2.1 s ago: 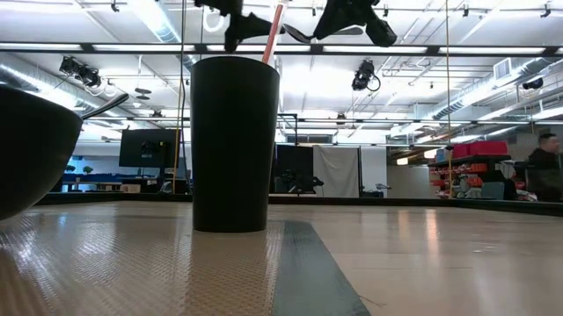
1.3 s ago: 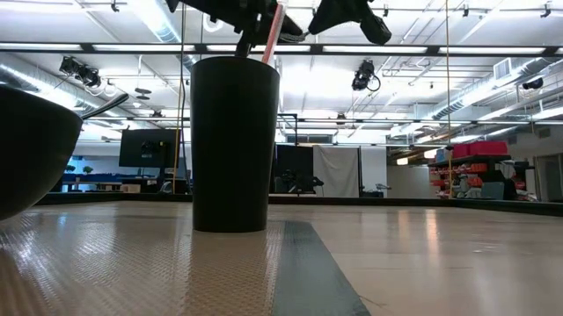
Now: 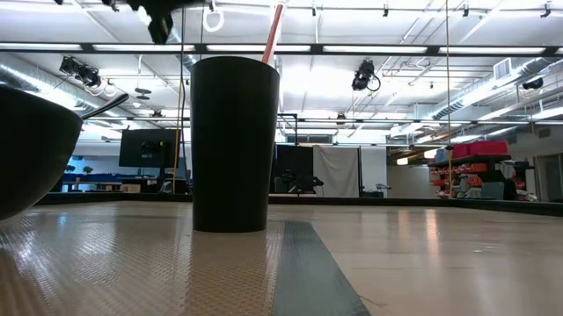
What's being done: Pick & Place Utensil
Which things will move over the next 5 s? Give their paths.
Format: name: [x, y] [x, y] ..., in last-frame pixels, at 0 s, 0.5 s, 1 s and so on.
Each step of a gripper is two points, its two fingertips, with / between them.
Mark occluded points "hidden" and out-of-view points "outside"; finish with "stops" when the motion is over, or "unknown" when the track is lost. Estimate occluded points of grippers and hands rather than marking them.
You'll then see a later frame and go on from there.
black serving utensil: hidden hidden hidden hidden [55, 46] [56, 63] [59, 92] [48, 87] [37, 76] [36, 74] [41, 77]
black bowl: [18, 149] [18, 149] [18, 149] [18, 149] [18, 149] [21, 151] [28, 155] [24, 153] [18, 150] stops
metal utensil: [77, 119] [77, 119] [77, 119] [77, 119] [77, 119] [83, 122] [93, 126] [91, 123] [87, 119] stops
robot's left gripper: outside outside outside outside outside outside outside outside outside outside [19, 58]/outside

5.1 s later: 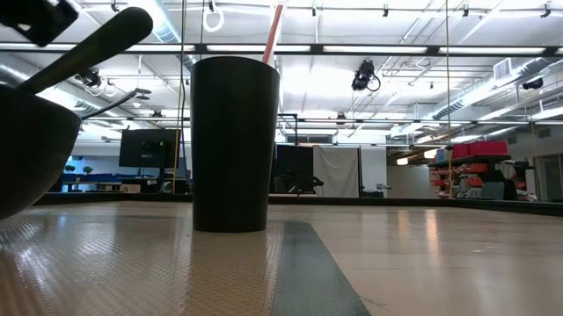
robot's left gripper: [55, 34]/[25, 11] [118, 64]/[110, 55] [169, 31]/[169, 31] [171, 44]/[171, 43] [160, 42]/[160, 42] [159, 49]/[159, 48] [159, 54]/[159, 54] [143, 79]/[143, 79] [142, 96]/[140, 94] stops
robot's right gripper: outside outside outside outside outside outside [430, 71]/[429, 72] [427, 80]/[427, 81] stops

